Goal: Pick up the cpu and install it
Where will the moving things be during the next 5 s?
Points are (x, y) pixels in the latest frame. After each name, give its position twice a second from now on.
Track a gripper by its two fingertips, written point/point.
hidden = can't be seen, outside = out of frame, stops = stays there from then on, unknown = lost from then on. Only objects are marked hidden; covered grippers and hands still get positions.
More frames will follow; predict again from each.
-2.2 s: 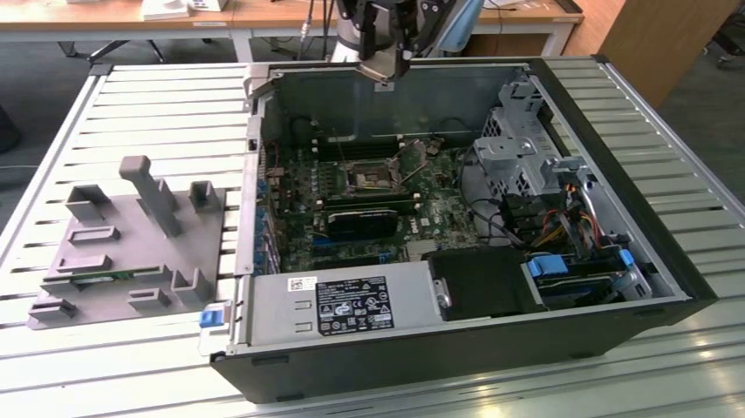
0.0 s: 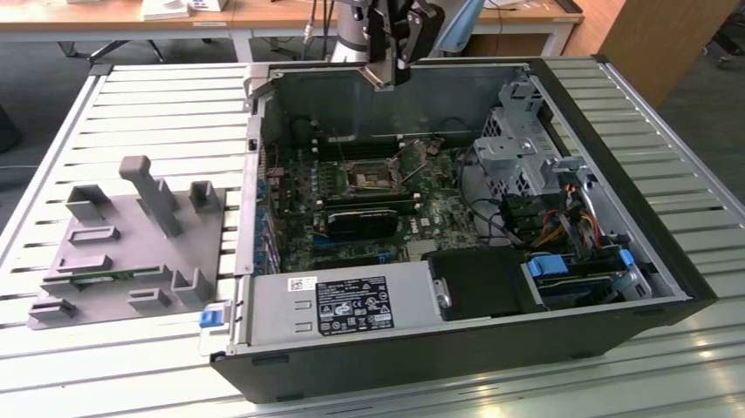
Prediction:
silver square CPU: (385, 72) (385, 73) (385, 74) (386, 75) (386, 75) (387, 77) (387, 78) (387, 79) (386, 81) (385, 84) (385, 88)
gripper: (398, 94)/(378, 75) (398, 95)/(379, 75) (397, 96)/(380, 76) (397, 97)/(381, 77) (396, 98)/(383, 77) (396, 99)/(384, 78) (395, 100)/(385, 79) (394, 102)/(386, 80) (393, 103)/(386, 81) (391, 105)/(385, 84) (390, 111)/(383, 89)

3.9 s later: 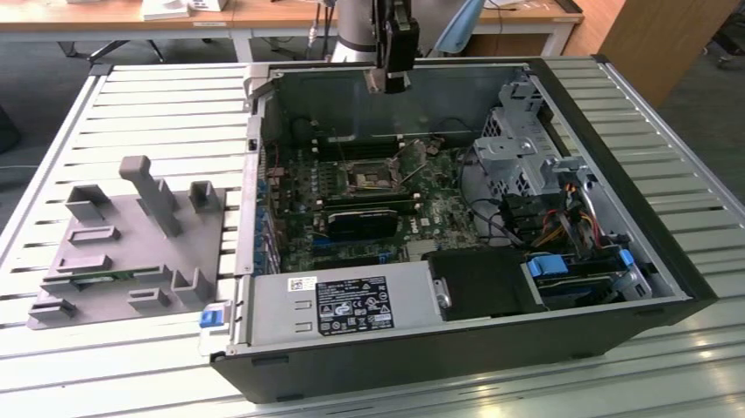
silver square CPU: (387, 80) (386, 83) (385, 87) (384, 92) (384, 94) (384, 97) (383, 98) (383, 101) (383, 107) stops
gripper: (393, 103)/(386, 81) (391, 104)/(385, 83) (390, 110)/(384, 88) (390, 113)/(383, 92) (389, 116)/(383, 94) (389, 118)/(383, 96) (389, 120)/(383, 98) (389, 122)/(383, 101) (388, 127)/(382, 105) (387, 131)/(381, 110) (387, 134)/(381, 112)

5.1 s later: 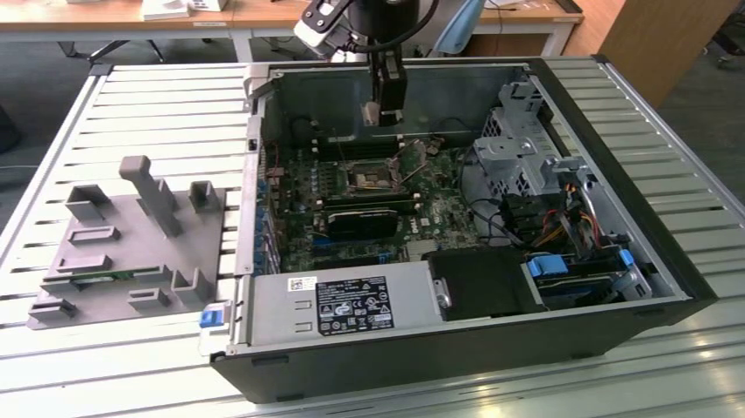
silver square CPU: (382, 113) (381, 115) (381, 117) (381, 120) (381, 122) (380, 124) (380, 127) (380, 128) (379, 131) (378, 134) (378, 137)
gripper: (387, 134)/(381, 113) (386, 136)/(381, 114) (386, 138)/(381, 117) (386, 140)/(381, 119) (386, 142)/(381, 121) (386, 144)/(380, 123) (385, 146)/(380, 124) (385, 147)/(380, 126) (385, 150)/(380, 129) (384, 152)/(379, 131) (383, 157)/(379, 136)

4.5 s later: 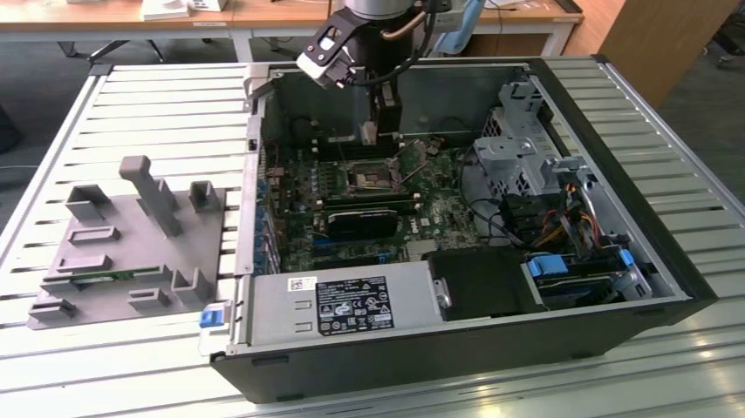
silver square CPU: (378, 134) (378, 137) (378, 141) (377, 145) (377, 149) (376, 152) (376, 156) (375, 160) (374, 164) stops
gripper: (384, 152)/(379, 131) (383, 157)/(379, 136) (383, 161)/(378, 140) (383, 165)/(378, 144) (382, 168)/(378, 148) (382, 171)/(377, 151) (381, 174)/(376, 154) (380, 178)/(376, 158) (380, 182)/(375, 162) stops

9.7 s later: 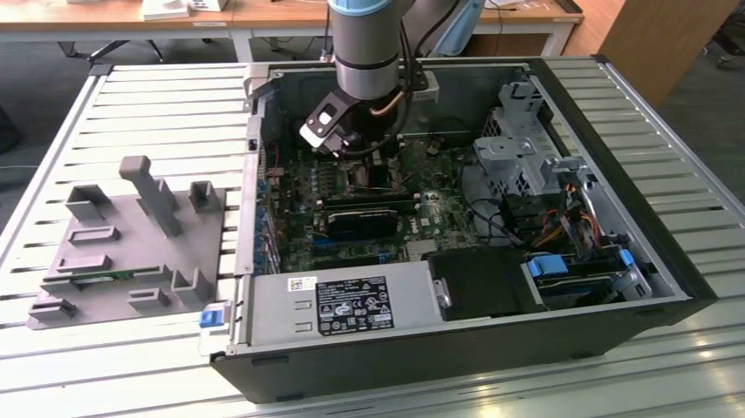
gripper: (376, 195)/(371, 172) (376, 195)/(371, 172) (375, 194)/(371, 174) (375, 194)/(371, 174) (375, 194)/(371, 174) (375, 195)/(370, 172) (375, 193)/(371, 169) (375, 188)/(371, 171) (374, 182)/(373, 173) (373, 177)/(373, 176) (373, 176)/(373, 175)

